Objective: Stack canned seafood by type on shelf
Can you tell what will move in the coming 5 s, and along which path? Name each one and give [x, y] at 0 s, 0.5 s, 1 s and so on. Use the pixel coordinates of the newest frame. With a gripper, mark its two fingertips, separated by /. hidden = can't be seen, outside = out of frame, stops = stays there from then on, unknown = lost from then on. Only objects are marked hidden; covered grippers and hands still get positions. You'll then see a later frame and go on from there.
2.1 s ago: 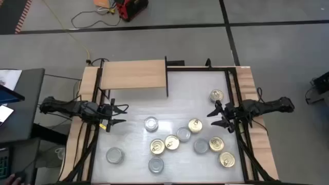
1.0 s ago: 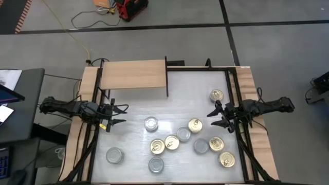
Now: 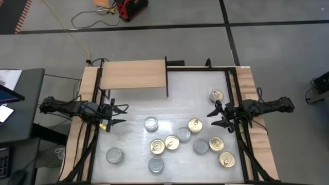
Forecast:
robot's right gripper: [211, 124]/[207, 116] [211, 124]/[207, 116] [211, 124]/[207, 116] [211, 124]/[207, 116] [211, 124]/[207, 116] [211, 124]/[207, 116] [211, 124]/[207, 116] [211, 124]/[207, 116] [215, 120]/[210, 113] [209, 112]/[207, 105] [194, 113]/[194, 105]

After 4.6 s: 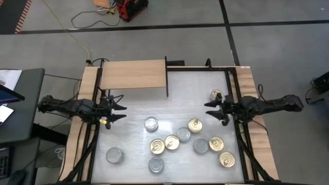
gold pull-tab can: [195, 125] [195, 125] [195, 125] [195, 125] [195, 125] [195, 125] [194, 124] [193, 123] [190, 118] [189, 116] [188, 116]
robot's left gripper: [126, 109]/[126, 115] [128, 123]/[126, 130] [131, 130]/[130, 138] [140, 124]/[139, 132] [146, 122]/[144, 129] [147, 114]/[146, 121] [146, 114]/[146, 120] [147, 112]/[146, 119] [146, 111]/[146, 118] [143, 103]/[145, 110] [141, 102]/[142, 108]
robot's right gripper: [205, 112]/[203, 105] [190, 114]/[191, 106] [187, 121]/[189, 113] [197, 123]/[199, 116] [196, 122]/[197, 115] [195, 120]/[196, 114] [195, 121]/[195, 117] [195, 115]/[195, 115] [198, 103]/[198, 102] [196, 111]/[196, 105] [189, 119]/[191, 108]

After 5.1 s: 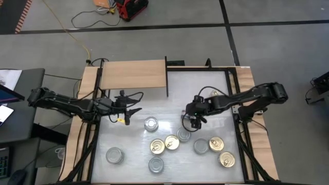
gold pull-tab can: [188, 116] [189, 115] [172, 103] [156, 89] [151, 77] stops
robot's left gripper: [140, 102]/[142, 108] [138, 100]/[140, 107] [138, 102]/[138, 108] [135, 97]/[135, 104] [133, 97]/[134, 103] [133, 97]/[134, 104] [133, 99]/[134, 105] [133, 99]/[134, 105] [133, 100]/[134, 107] [134, 106]/[133, 113] [138, 106]/[138, 113]
robot's right gripper: [189, 120]/[190, 109] [189, 118]/[189, 111] [179, 114]/[178, 107] [157, 92]/[158, 86] [152, 79]/[152, 73] [154, 83]/[153, 75] [154, 87]/[152, 76] [155, 88]/[154, 76] [154, 92]/[153, 80] [173, 114]/[174, 102] [199, 107]/[205, 99]

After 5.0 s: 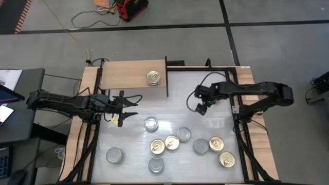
gold pull-tab can: [216, 96] hidden hidden hidden hidden [215, 103] hidden hidden hidden [192, 99] [181, 90]
robot's left gripper: [138, 106]/[138, 113] [138, 103]/[138, 110] [138, 103]/[138, 110] [138, 103]/[138, 110] [137, 102]/[137, 109] [137, 106]/[136, 114] [137, 106]/[136, 114] [137, 106]/[136, 113] [137, 109]/[136, 117] [140, 104]/[140, 110] [145, 102]/[146, 104]
robot's right gripper: [199, 107]/[205, 99] [212, 104]/[216, 98] [213, 103]/[215, 100] [209, 110]/[209, 110] [208, 112]/[210, 109] [215, 110]/[225, 103] [214, 105]/[225, 101] [210, 106]/[220, 101] [206, 107]/[211, 104] [192, 100]/[196, 97] [183, 93]/[184, 91]

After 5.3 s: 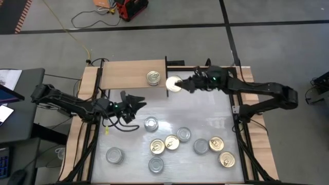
gold pull-tab can: [174, 84] [168, 80] [162, 77] [155, 73] [155, 74] stops
robot's left gripper: [145, 98]/[146, 103] [144, 87]/[146, 93] [143, 84]/[145, 91] [143, 84]/[145, 91] [143, 85]/[145, 92] [143, 85]/[145, 92] [143, 88]/[144, 95] [141, 113]/[140, 119] [142, 119]/[142, 125] [141, 117]/[142, 123] [141, 113]/[143, 118]
robot's right gripper: [175, 83]/[176, 82] [159, 72]/[162, 71] [155, 71]/[157, 71] [155, 72]/[159, 71] [154, 71]/[158, 69] [154, 73]/[159, 71] [159, 69]/[164, 66] [162, 107]/[164, 98] [169, 127]/[171, 117] [171, 119]/[174, 110] [176, 114]/[177, 105]

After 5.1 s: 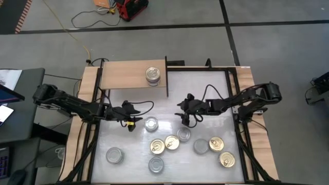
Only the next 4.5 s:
silver can: [151, 124] [152, 124] [154, 124] [156, 124] [156, 124] [154, 121] [152, 118] stops
robot's left gripper: [141, 113]/[143, 118] [142, 118]/[144, 123] [145, 118]/[147, 121] [148, 119]/[151, 122] [145, 122]/[146, 122] [140, 117]/[140, 117] [143, 117]/[145, 120] [146, 115]/[151, 122] [147, 114]/[153, 120] [147, 111]/[150, 116]
robot's right gripper: [175, 114]/[177, 106] [171, 116]/[173, 107] [171, 117]/[172, 108] [170, 117]/[172, 108] [170, 119]/[172, 110] [170, 121]/[171, 111] [166, 121]/[168, 111] [166, 119]/[168, 109] [166, 121]/[168, 111] [168, 122]/[169, 112]

